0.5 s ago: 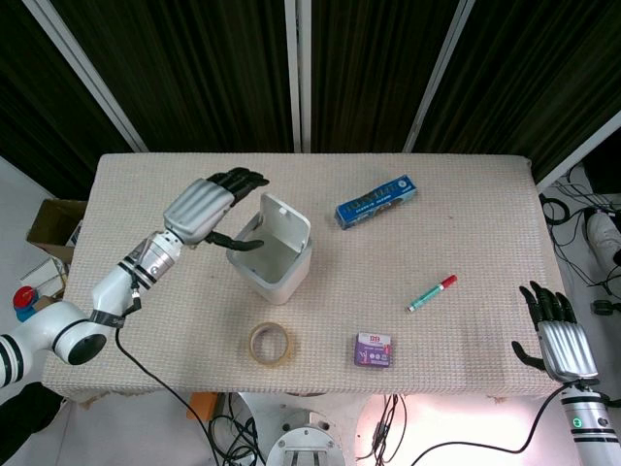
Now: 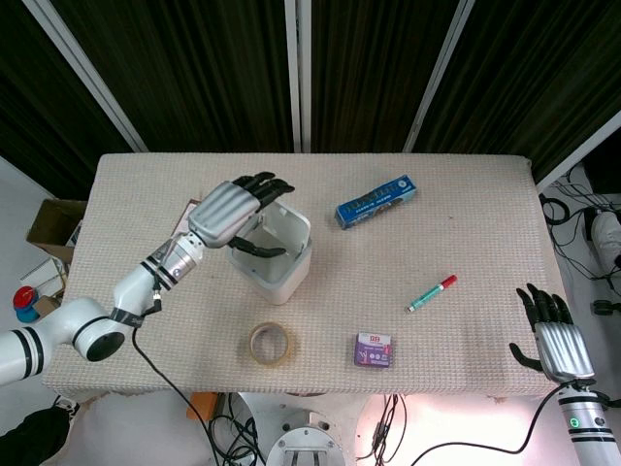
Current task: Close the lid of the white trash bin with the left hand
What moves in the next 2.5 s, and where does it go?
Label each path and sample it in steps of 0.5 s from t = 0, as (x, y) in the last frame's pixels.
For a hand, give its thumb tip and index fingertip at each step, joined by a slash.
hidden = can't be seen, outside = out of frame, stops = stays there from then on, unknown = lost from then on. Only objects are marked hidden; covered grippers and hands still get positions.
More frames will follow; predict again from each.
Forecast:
white trash bin lid: (285, 222) (281, 226) (271, 244) (269, 249) stops
left robot hand: (285, 250)/(294, 188) (303, 262)/(314, 202) (281, 293)/(296, 231) (278, 304)/(292, 243) (253, 306)/(262, 242) (168, 307)/(154, 240)

